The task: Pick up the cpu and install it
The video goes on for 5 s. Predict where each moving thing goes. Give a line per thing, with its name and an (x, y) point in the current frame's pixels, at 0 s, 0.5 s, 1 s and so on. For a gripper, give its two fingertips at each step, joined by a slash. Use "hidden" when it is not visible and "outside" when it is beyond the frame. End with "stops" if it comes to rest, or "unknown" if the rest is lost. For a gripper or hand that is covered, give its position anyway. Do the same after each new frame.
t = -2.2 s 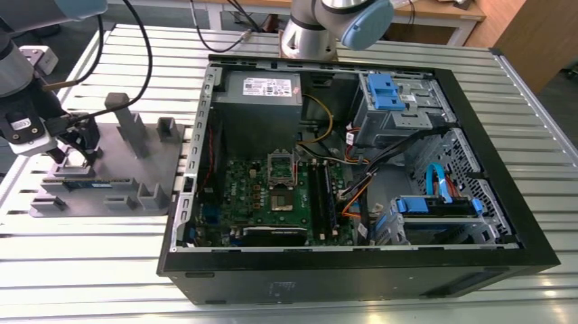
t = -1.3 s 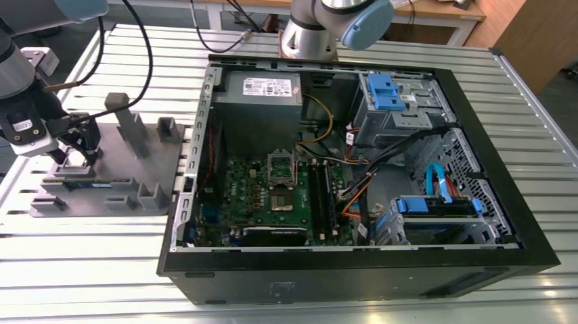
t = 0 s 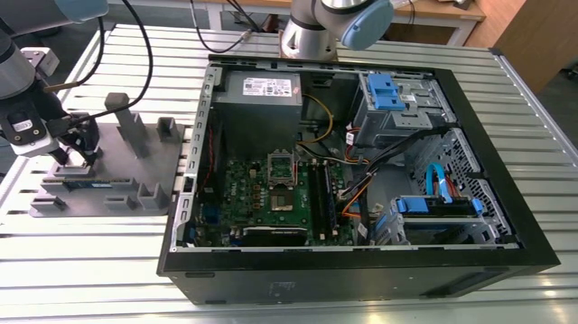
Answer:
square silver CPU: (76, 159) (76, 159) (76, 159) (76, 159) (76, 159) (75, 159) (74, 157) (72, 155) (70, 152) (67, 148) (63, 144)
gripper: (100, 168)/(72, 169) (97, 168)/(76, 169) (97, 168)/(76, 169) (97, 168)/(76, 169) (96, 167)/(75, 168) (96, 167)/(75, 168) (96, 167)/(75, 168) (95, 165)/(73, 166) (92, 161)/(70, 161) (89, 158)/(67, 158) (85, 153)/(63, 154)

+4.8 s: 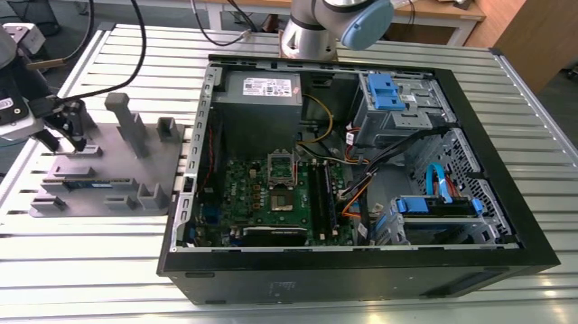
square silver CPU: (65, 146) (61, 141) (57, 136) (56, 135) (55, 134) (53, 130) (47, 125) (40, 116) (32, 106) (23, 96) (16, 87)
gripper: (87, 155)/(65, 156) (83, 150)/(60, 151) (79, 145)/(56, 146) (79, 145)/(56, 146) (79, 145)/(55, 146) (76, 141)/(52, 142) (71, 135)/(46, 136) (64, 126)/(39, 127) (56, 117)/(30, 118) (50, 108)/(23, 109) (43, 100)/(15, 101)

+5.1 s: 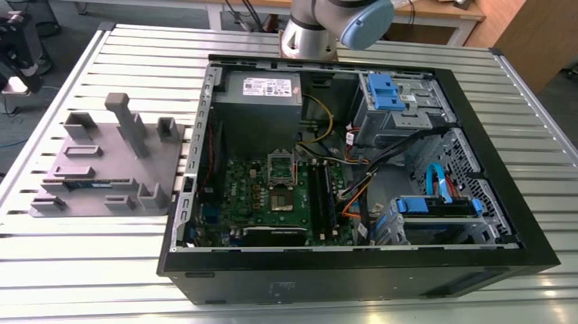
square silver CPU: (14, 86) (12, 82) (10, 79) (12, 79) (17, 79) (23, 79) (28, 79) (31, 80) (31, 80) (33, 80) (38, 80)
gripper: (42, 98)/(14, 99) (37, 93)/(9, 94) (37, 92)/(9, 93) (40, 92)/(12, 93) (45, 92)/(17, 93) (52, 93)/(23, 93) (56, 93)/(28, 94) (57, 93)/(29, 94) (57, 93)/(29, 94) (59, 93)/(31, 94) (64, 93)/(35, 94)

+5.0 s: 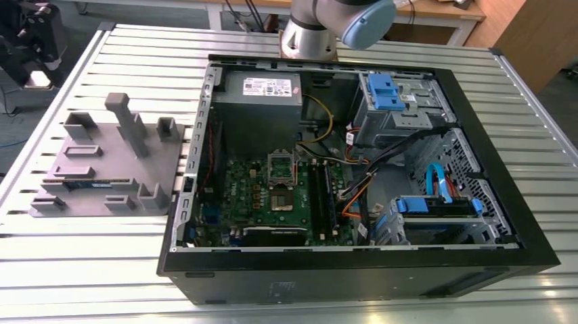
square silver CPU: (38, 80) (44, 80) (50, 81) (56, 81) (62, 81) (67, 81) (73, 81) (78, 82) (84, 82) (87, 82) (90, 82)
gripper: (64, 93)/(35, 94) (69, 93)/(41, 94) (75, 93)/(47, 94) (81, 93)/(53, 94) (86, 93)/(58, 94) (92, 93)/(64, 94) (97, 93)/(69, 94) (102, 93)/(74, 94) (107, 93)/(79, 94) (111, 93)/(83, 94) (112, 93)/(85, 94)

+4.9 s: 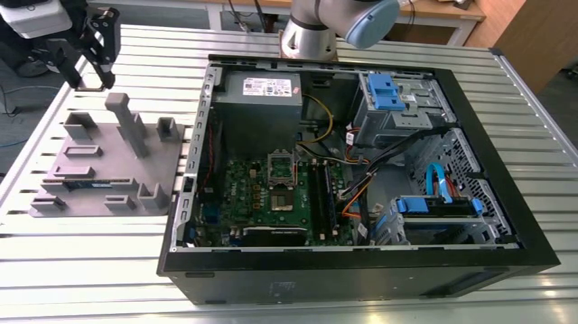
square silver CPU: (90, 82) (90, 82) (92, 82) (96, 82) (100, 82) (104, 83) (107, 83) (112, 83) (117, 83) (123, 83) (129, 84)
gripper: (112, 93)/(85, 94) (112, 93)/(85, 94) (114, 93)/(86, 94) (117, 93)/(90, 94) (121, 93)/(94, 94) (125, 93)/(98, 94) (129, 93)/(101, 94) (133, 93)/(105, 94) (138, 93)/(110, 94) (144, 93)/(116, 94) (149, 93)/(122, 94)

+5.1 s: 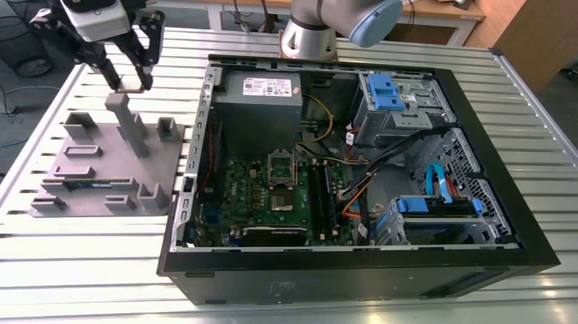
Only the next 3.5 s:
square silver CPU: (130, 84) (136, 84) (141, 84) (147, 84) (154, 85) (160, 85) (165, 86) (170, 86)
gripper: (150, 93)/(123, 94) (156, 93)/(129, 94) (161, 93)/(134, 94) (167, 94)/(140, 94) (173, 94)/(146, 95) (179, 94)/(152, 95) (184, 94)/(157, 95) (189, 94)/(162, 95)

